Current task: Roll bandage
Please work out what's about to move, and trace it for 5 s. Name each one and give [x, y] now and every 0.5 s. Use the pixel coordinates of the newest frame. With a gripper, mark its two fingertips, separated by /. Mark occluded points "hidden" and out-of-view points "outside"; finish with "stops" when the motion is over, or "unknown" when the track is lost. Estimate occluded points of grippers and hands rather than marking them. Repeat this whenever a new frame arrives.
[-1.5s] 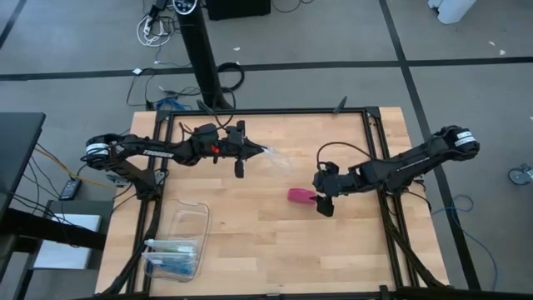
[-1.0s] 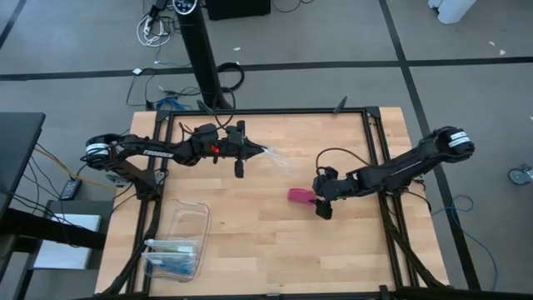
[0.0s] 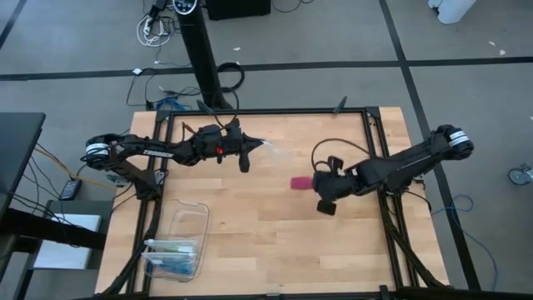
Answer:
pink bandage roll: [306, 183] [302, 165] [299, 147] [291, 142] [281, 146] [277, 150] [275, 151] [276, 146] [277, 142] [281, 142] [286, 141]
clear zip bag: [277, 155] [277, 152] [277, 149] [276, 148] [275, 148] [273, 151] [272, 153] [272, 149] [272, 144] [273, 141] [274, 137]
robot's left gripper: [264, 142]/[264, 142] [268, 137]/[268, 137] [266, 136]/[266, 136] [267, 135]/[267, 135] [268, 138]/[268, 138] [269, 138]/[269, 138] [272, 146]/[272, 146] [265, 147]/[265, 147] [269, 148]/[269, 148] [274, 151]/[274, 151] [276, 151]/[276, 151]
robot's right gripper: [315, 188]/[315, 185] [308, 147]/[309, 144] [310, 140]/[311, 137] [308, 144]/[308, 141] [294, 146]/[294, 142] [291, 152]/[292, 149] [287, 157]/[288, 154] [286, 154]/[286, 151] [287, 148]/[287, 145] [288, 141]/[288, 138] [299, 145]/[300, 142]

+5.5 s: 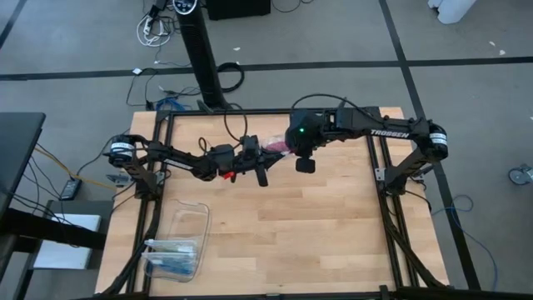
pink bandage roll: [279, 147] [289, 146] [288, 148] [287, 150] [309, 151] [304, 150] [296, 155] [292, 160] [288, 163] [284, 167] [283, 168]
clear zip bag: [276, 146] [284, 144] [287, 145] [290, 146] [300, 146] [301, 144] [300, 149] [296, 154] [290, 158] [285, 162] [284, 164]
robot's left gripper: [284, 153]/[284, 153] [283, 150]/[283, 150] [282, 144]/[282, 144] [279, 138]/[279, 138] [280, 138]/[280, 138] [282, 142]/[282, 142] [281, 142]/[281, 142] [280, 159]/[280, 159] stops
robot's right gripper: [292, 151]/[292, 148] [298, 155]/[298, 143] [316, 149]/[319, 137] [310, 155]/[311, 150] [317, 141]/[317, 140] [316, 136]/[316, 136] [315, 146]/[315, 146] [319, 155]/[322, 146] [295, 163]/[296, 154] [285, 162]/[286, 155] [284, 160]/[285, 158]

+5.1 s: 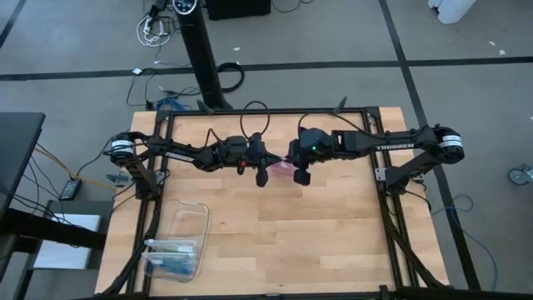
robot's right gripper: [285, 161]/[285, 159] [290, 160]/[290, 158] [298, 162]/[298, 161] [296, 162]/[296, 161] [295, 162]/[295, 161] [293, 162]/[293, 161] [293, 162]/[293, 161] [295, 163]/[295, 162] [299, 164]/[299, 163] [304, 168]/[304, 167] [311, 171]/[311, 170]

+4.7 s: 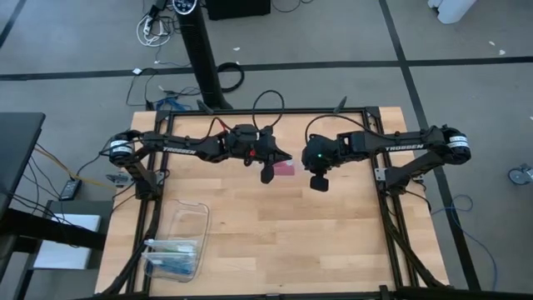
pink bandage roll: [281, 169] [282, 169] [284, 169] [286, 168] [285, 168] [285, 167] [272, 170] [263, 171] [264, 166] stops
clear zip bag: [286, 166] [287, 165] [288, 165] [289, 164] [289, 163] [288, 163] [279, 165] [271, 165] [271, 158] stops
robot's left gripper: [291, 156]/[291, 156] [290, 153]/[290, 153] [288, 155]/[288, 155] [289, 153]/[289, 153] [289, 151]/[289, 151] [287, 149]/[287, 149] [278, 159]/[278, 159] [269, 158]/[270, 165] [246, 174]/[245, 185] [208, 194]/[207, 206] [197, 200]/[195, 211]
robot's right gripper: [307, 169]/[307, 168] [312, 172]/[312, 172] [312, 172]/[312, 168] [309, 166]/[310, 163] [311, 165]/[311, 164] [314, 166]/[315, 165] [314, 167]/[316, 160] stops

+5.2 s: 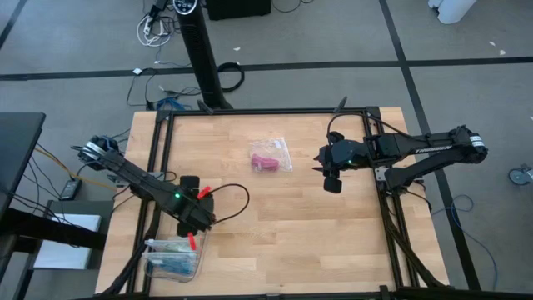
pink bandage roll: [265, 163] [265, 163] [265, 163] [265, 163] [265, 163] [263, 164] [260, 166] [258, 168] [260, 168] [273, 152] [267, 184]
clear zip bag: [271, 156] [271, 156] [271, 156] [271, 156] [271, 156] [268, 157] [264, 158] [261, 160] [261, 158] [270, 147] [262, 180]
clear plastic container: [178, 241] [176, 247] [211, 241] [248, 221] [256, 224] stops
bagged blue bandage: [172, 263] [171, 269] [207, 263] [249, 243] [257, 248] stops
bagged green bandage: [172, 247] [171, 254] [208, 247] [247, 229] [254, 233] stops
robot's left gripper: [195, 199]/[194, 211] [201, 208]/[201, 214] [234, 207]/[233, 208] [261, 186]/[261, 186] [265, 182]/[265, 187] [263, 171]/[263, 180] [257, 180]/[255, 188] [254, 182]/[252, 190] [252, 181]/[250, 189] [239, 165]/[240, 173] [234, 160]/[235, 168]
robot's right gripper: [313, 168]/[314, 160] [313, 168]/[314, 160] [313, 168]/[314, 160] [314, 168]/[315, 161] [307, 165]/[310, 157] [291, 158]/[296, 152] [285, 156]/[292, 151] [276, 160]/[280, 157] [274, 156]/[274, 155] [282, 146]/[282, 146] [277, 170]/[277, 169]

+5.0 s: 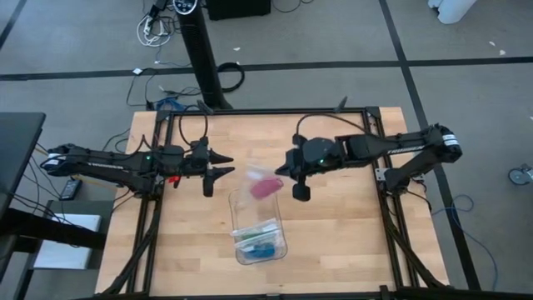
pink bandage roll: [266, 187] [269, 185] [265, 216] [264, 219] [264, 226] [262, 226] [262, 226] [262, 226] [262, 226] [264, 220] [269, 206]
clear zip bag: [261, 183] [261, 186] [258, 212] [258, 216] [259, 223] [259, 223] [259, 223] [259, 223] [259, 223] [261, 218] [266, 203]
clear plastic container: [257, 225] [257, 225] [257, 225] [257, 225] [257, 225] [257, 225] [257, 225] [257, 225] [257, 225] [259, 220] [265, 206]
bagged blue bandage: [259, 248] [259, 248] [259, 249] [259, 249] [259, 250] [259, 250] [259, 250] [259, 250] [259, 250] [259, 245] [260, 231]
bagged green bandage: [256, 233] [256, 233] [256, 238] [257, 237] [257, 239] [257, 239] [257, 239] [257, 239] [257, 239] [258, 234] [261, 219]
robot's right gripper: [277, 171]/[277, 171] [273, 199]/[273, 199] [273, 205]/[273, 205] [271, 212]/[271, 212] [267, 221]/[267, 221] [265, 226]/[262, 219] [275, 239]/[271, 226] [282, 257]/[280, 248] [282, 261]/[280, 252] [280, 261]/[278, 255] [277, 240]/[277, 240]

